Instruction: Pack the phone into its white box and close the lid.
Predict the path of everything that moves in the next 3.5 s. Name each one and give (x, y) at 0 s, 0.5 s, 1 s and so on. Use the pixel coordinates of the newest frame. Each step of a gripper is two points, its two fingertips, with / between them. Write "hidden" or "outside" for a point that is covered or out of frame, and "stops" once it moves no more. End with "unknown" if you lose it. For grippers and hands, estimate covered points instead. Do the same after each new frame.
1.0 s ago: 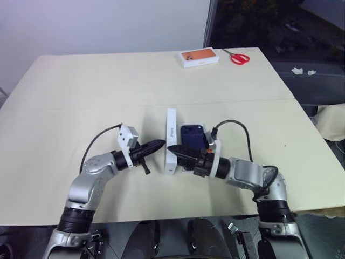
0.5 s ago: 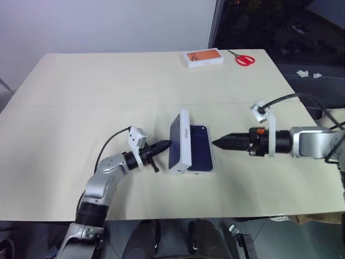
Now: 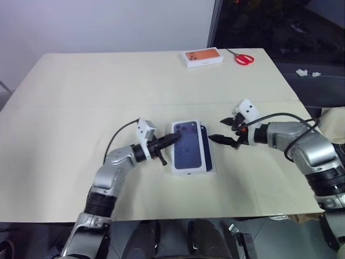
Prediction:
white box lid with blue phone picture: (188, 147) (191, 147) (196, 148) (201, 148) stops
left gripper: (181, 134)/(180, 137) (171, 148)/(170, 150) (177, 149)/(176, 151) (183, 150)/(181, 151) (186, 149)/(185, 151) (186, 148)/(185, 150) (188, 142)/(187, 144) (195, 130)/(194, 132)
right gripper: (220, 121)/(208, 137) (213, 130)/(213, 132) (215, 135)/(215, 136) (217, 140)/(217, 141) (216, 133)/(216, 135) (210, 127)/(210, 129) (207, 138)/(207, 140) (207, 128)/(207, 130)

